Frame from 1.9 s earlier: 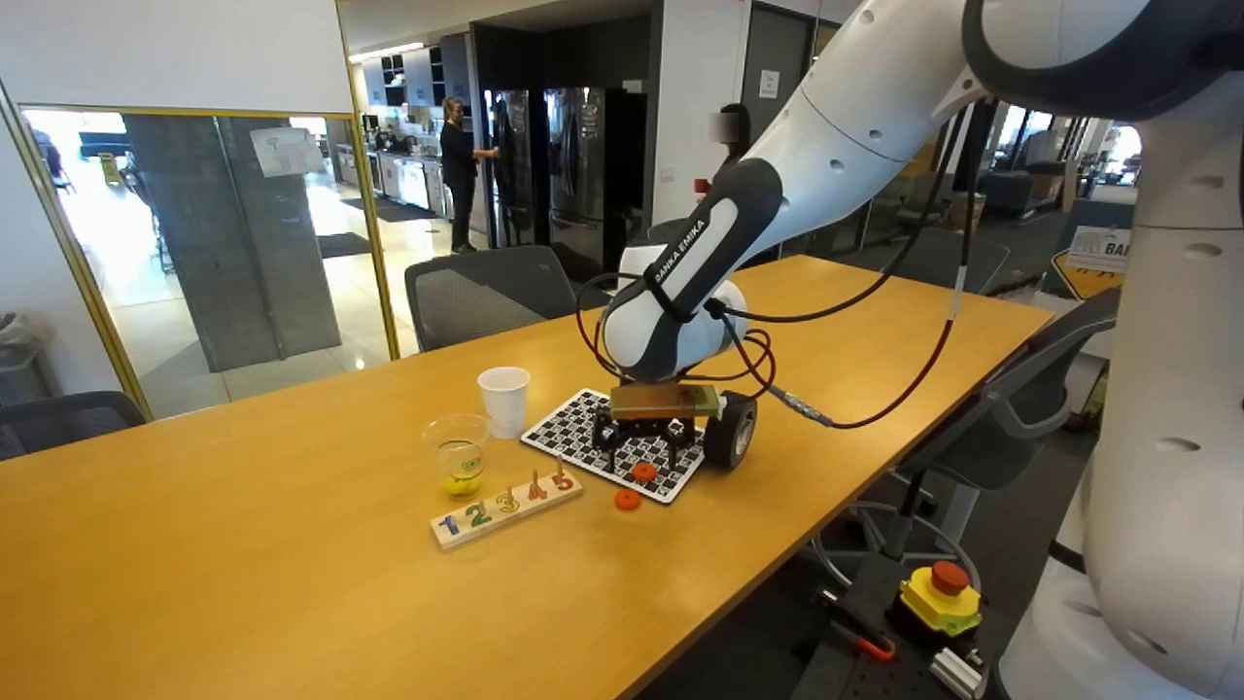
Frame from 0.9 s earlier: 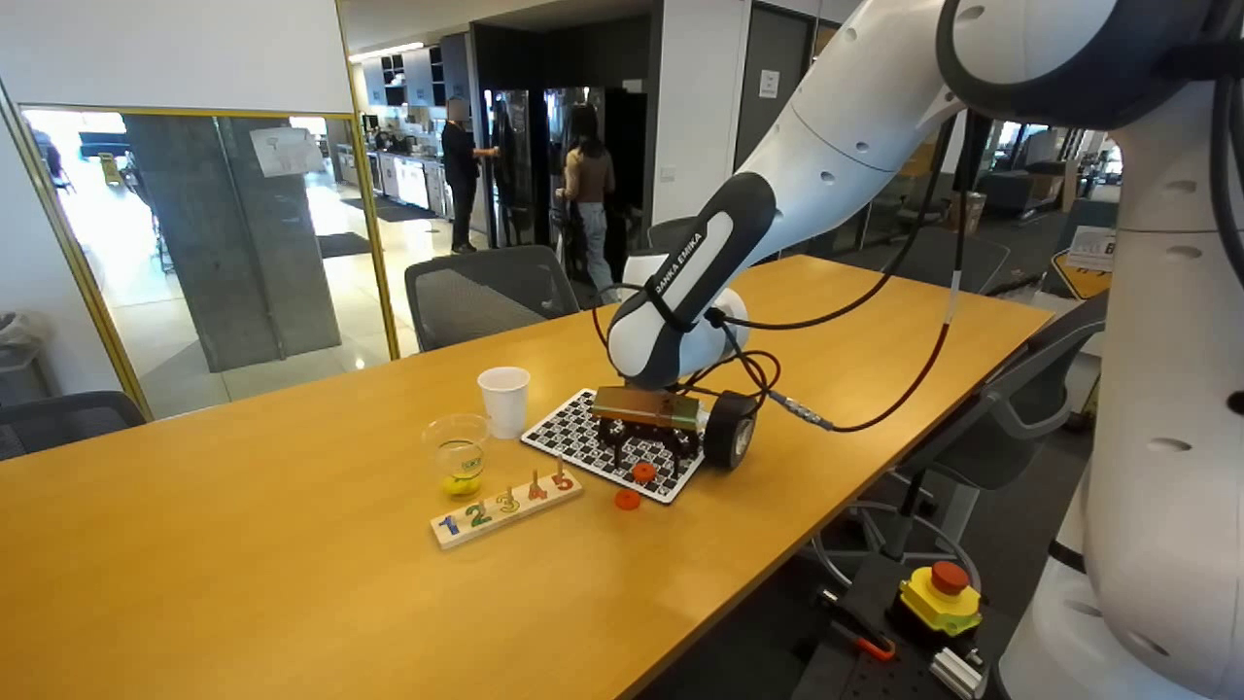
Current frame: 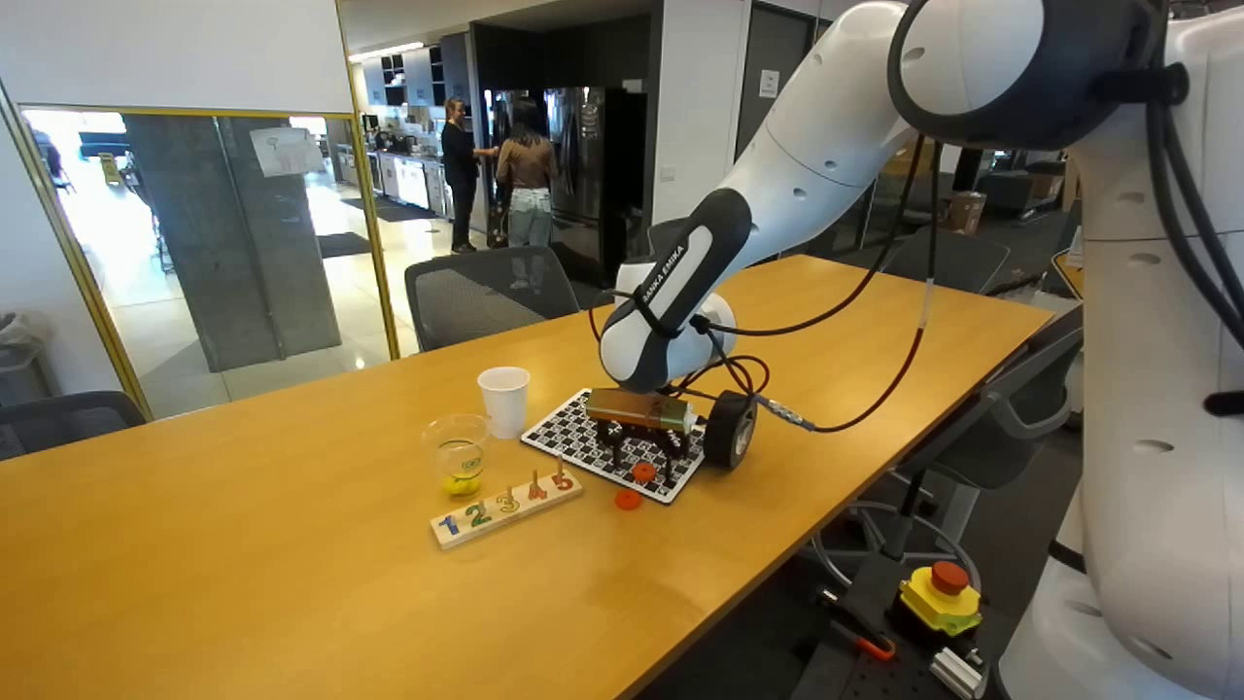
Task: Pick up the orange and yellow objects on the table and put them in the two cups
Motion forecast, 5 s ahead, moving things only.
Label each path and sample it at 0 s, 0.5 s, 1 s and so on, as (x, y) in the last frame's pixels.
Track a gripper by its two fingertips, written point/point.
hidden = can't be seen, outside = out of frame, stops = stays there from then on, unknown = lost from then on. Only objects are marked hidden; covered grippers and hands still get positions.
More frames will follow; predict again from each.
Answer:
orange disc: (643, 473) (636, 473) (636, 470) (618, 444) (576, 396) (539, 369) (515, 363) (505, 366) hidden hidden hidden
gripper: (667, 475)/(619, 467) (651, 472)/(628, 468) (653, 473)/(630, 471) (636, 446)/(614, 443) (589, 392)/(567, 388) (547, 366)/(525, 363) (527, 361)/(506, 359) (516, 365)/(494, 364) (526, 368)/(485, 367) (556, 370)/(507, 374) (589, 400)/(535, 399)

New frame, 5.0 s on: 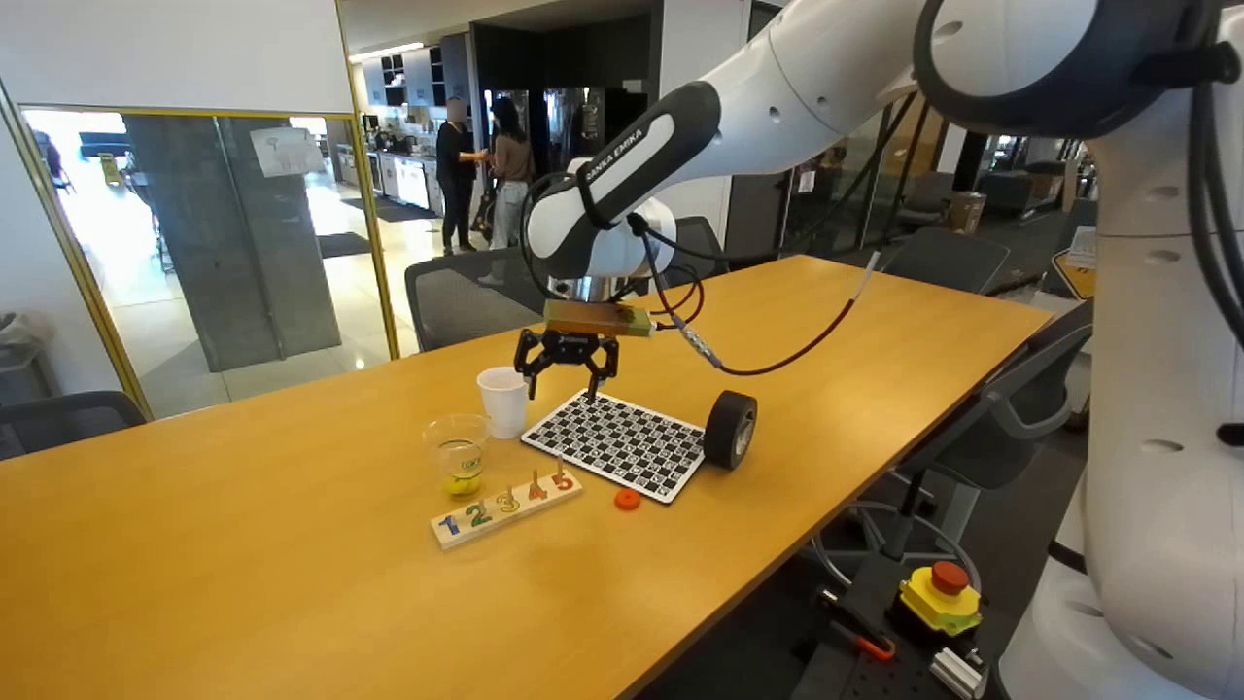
orange disc: (628, 500) (628, 500) (628, 500) (628, 500) (628, 500) (628, 500) (628, 500) (626, 499) (618, 494) (604, 466) (591, 439)
gripper: (589, 400)/(535, 399) (636, 468)/(576, 458) (658, 500)/(602, 482) (672, 502)/(616, 489) (663, 505)/(608, 492) (660, 511)/(604, 498) (656, 509)/(601, 496) (650, 508)/(597, 495) (631, 504)/(606, 497) (633, 497)/(609, 492) (614, 462)/(590, 458)

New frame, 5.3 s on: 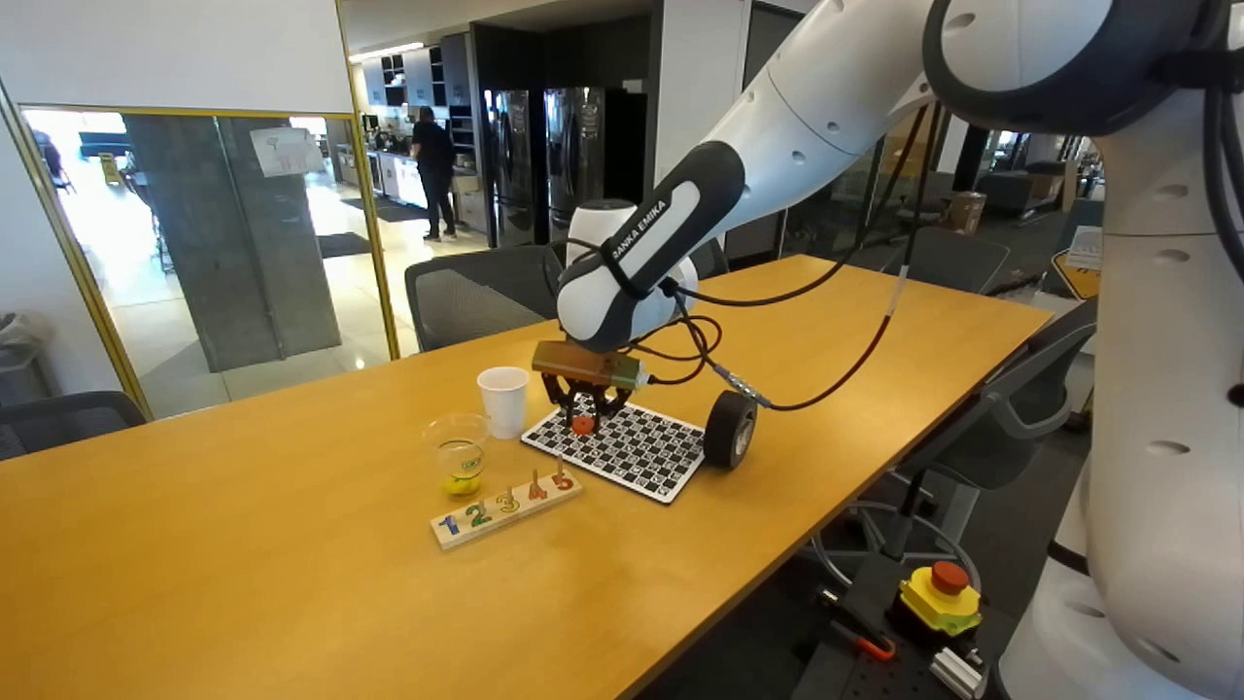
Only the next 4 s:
orange disc: (583, 424) (548, 382) (523, 366) hidden hidden hidden hidden hidden hidden
gripper: (595, 431)/(572, 426) (560, 386)/(537, 381) (535, 369)/(512, 366) (519, 370)/(497, 368) (528, 371)/(488, 369) (546, 354)/(494, 357) (596, 344)/(546, 359) (672, 358)/(627, 383) (719, 368)/(679, 398)

